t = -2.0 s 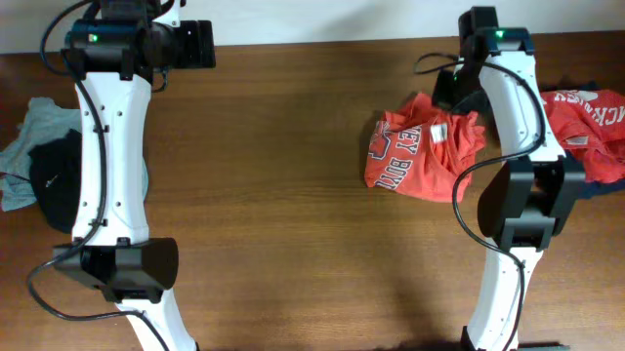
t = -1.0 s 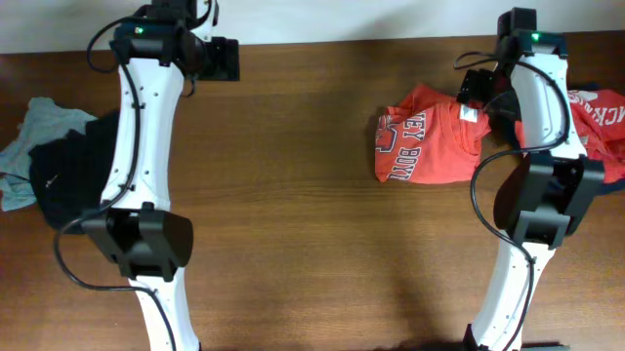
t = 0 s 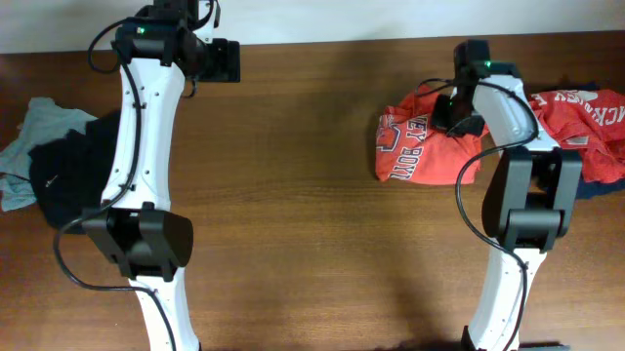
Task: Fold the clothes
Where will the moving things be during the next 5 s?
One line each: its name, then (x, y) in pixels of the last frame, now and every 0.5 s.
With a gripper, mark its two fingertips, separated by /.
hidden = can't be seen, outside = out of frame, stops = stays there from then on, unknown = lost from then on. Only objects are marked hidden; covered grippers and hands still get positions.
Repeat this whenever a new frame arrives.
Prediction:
red shirt with white lettering: (432, 138) (406, 145) (381, 151) (355, 157) (355, 157) (350, 158) (355, 150) (418, 90) (516, 74) (586, 89) (601, 111)
robot's left gripper: (194, 66)/(236, 66) (184, 70)/(226, 71) (181, 70)/(224, 70) (181, 70)/(224, 70) (181, 68)/(224, 68) (181, 68)/(224, 68) (181, 68)/(224, 68) (181, 68)/(224, 68) (181, 68)/(224, 68) (181, 66)/(224, 66) (189, 66)/(231, 66)
robot's right gripper: (445, 132)/(445, 132) (412, 135)/(412, 135) (367, 148)/(373, 150) (373, 126)/(412, 134) (389, 138)/(422, 142) (374, 153)/(392, 157) (384, 151)/(386, 152) (445, 69)/(447, 70) (553, 56)/(554, 58) outside outside

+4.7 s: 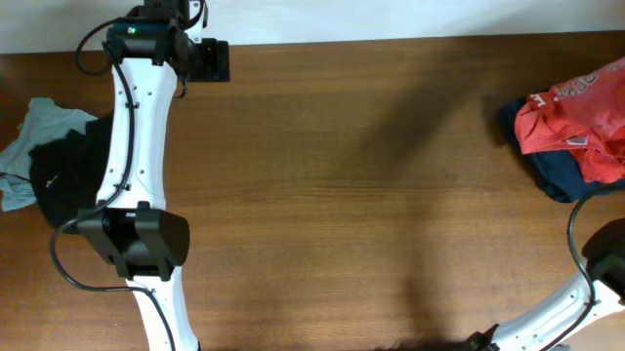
red shirt with white lettering: (605, 99) (599, 118) (595, 130) (594, 130) (595, 131) (595, 133) (595, 133) (595, 133) (595, 133) hidden hidden
robot's left gripper: (181, 66)/(224, 66) (191, 64)/(234, 65) (192, 59)/(235, 60) (193, 59)/(236, 60) (193, 59)/(236, 60) (193, 58)/(236, 59) (164, 34)/(221, 34) (110, 50)/(181, 46) (112, 56)/(182, 53) stops
robot's right gripper: outside outside outside outside outside (618, 136)/(618, 136) outside (486, 33)/(534, 51) (348, 79)/(398, 70) (336, 92)/(384, 51) (458, 181)/(526, 157)

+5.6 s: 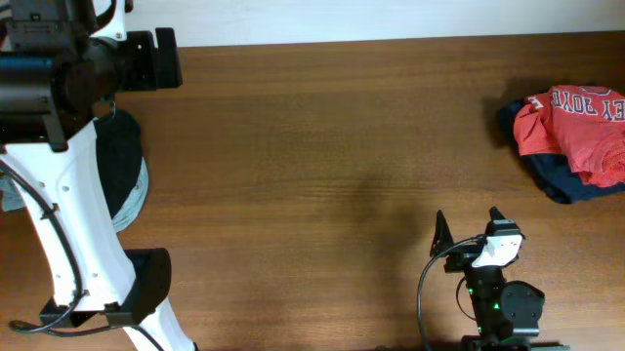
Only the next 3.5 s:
robot's left gripper: (112, 56)/(182, 53) (112, 56)/(182, 53) (121, 125)/(190, 124) (157, 204)/(215, 207) (166, 221)/(219, 224) stops

